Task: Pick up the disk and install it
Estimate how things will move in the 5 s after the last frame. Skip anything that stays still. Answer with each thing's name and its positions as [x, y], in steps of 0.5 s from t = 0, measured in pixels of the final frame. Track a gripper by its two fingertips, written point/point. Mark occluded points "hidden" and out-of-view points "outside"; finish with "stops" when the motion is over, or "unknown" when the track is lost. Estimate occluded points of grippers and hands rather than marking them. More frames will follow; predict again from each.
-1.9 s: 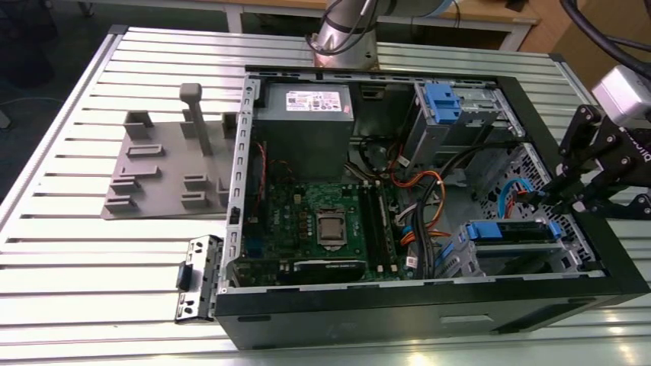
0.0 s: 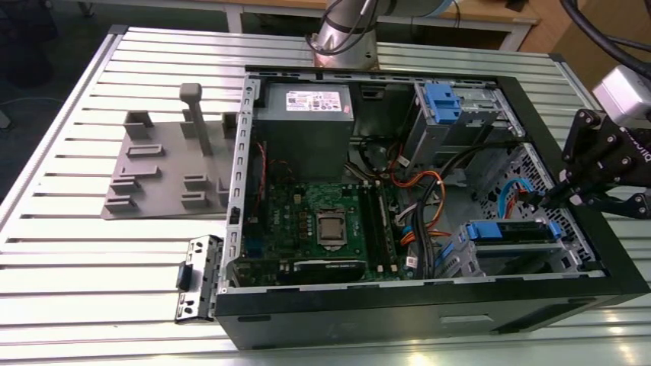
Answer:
gripper: [558, 198]/[560, 203] [558, 198]/[561, 203] [562, 195]/[564, 200] [563, 194]/[565, 199] [562, 194]/[564, 199] [558, 194]/[560, 199] [557, 198]/[559, 203] [557, 202]/[559, 207] [556, 207]/[558, 212] [556, 214]/[558, 219] [551, 216]/[554, 221]

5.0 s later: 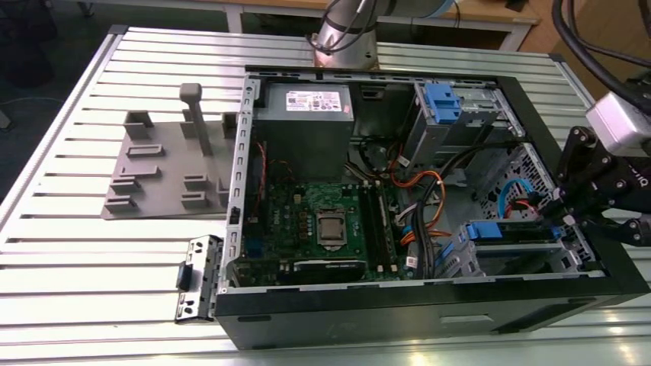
gripper: [551, 216]/[554, 221] [548, 217]/[550, 223] [545, 218]/[547, 223] [543, 218]/[545, 223] [538, 220]/[540, 225] [535, 221]/[537, 226] [534, 221]/[536, 227] [533, 218]/[538, 229] [540, 212]/[545, 223] [540, 207]/[544, 217] [548, 212]/[549, 213]

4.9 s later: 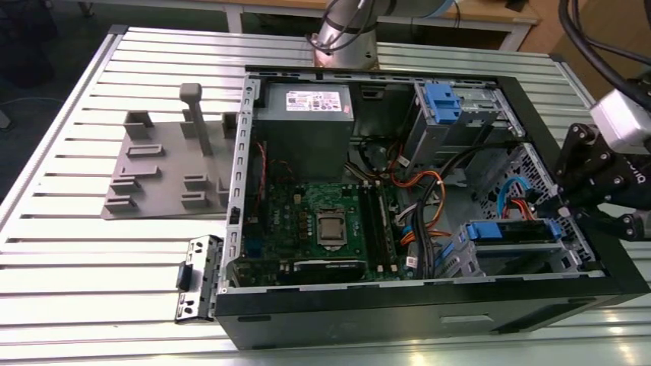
gripper: [547, 212]/[547, 213] [552, 210]/[552, 211] [562, 202]/[562, 202] [563, 201]/[563, 201] [563, 201]/[563, 201] [563, 201]/[563, 201] [561, 195]/[565, 207] [559, 190]/[568, 212] [559, 190]/[568, 211] [559, 187]/[568, 208] [557, 183]/[567, 204]

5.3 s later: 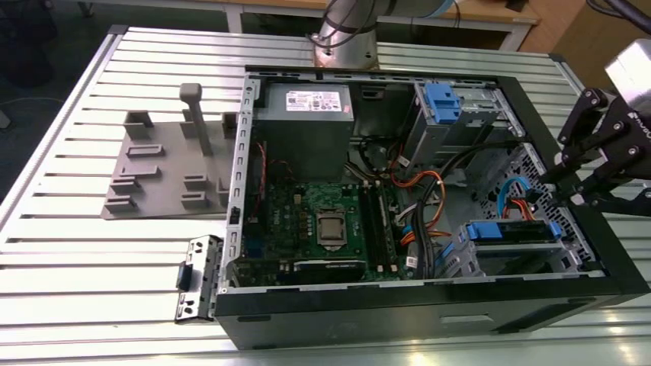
gripper: [550, 181]/[559, 203] [543, 182]/[551, 203] [536, 186]/[544, 207] [534, 188]/[542, 208] [534, 188]/[542, 208] [537, 196]/[539, 200] [537, 196]/[539, 201] [537, 197]/[539, 202] stops

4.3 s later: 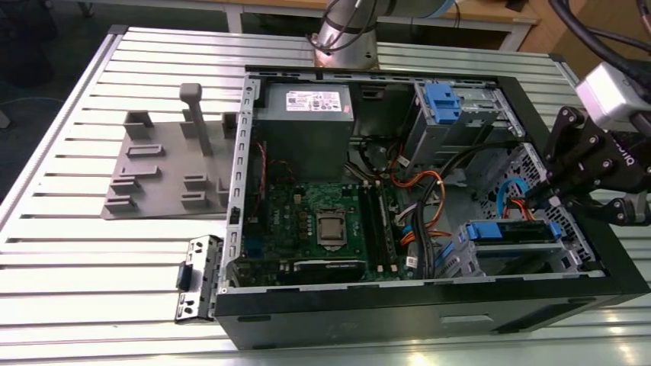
gripper: [536, 199]/[538, 204] [535, 201]/[537, 206] [534, 201]/[536, 206] [531, 205]/[533, 210] [529, 206]/[531, 211] [529, 207]/[531, 211] [527, 207]/[529, 212] [519, 207]/[521, 212] [520, 211]/[522, 216] stops

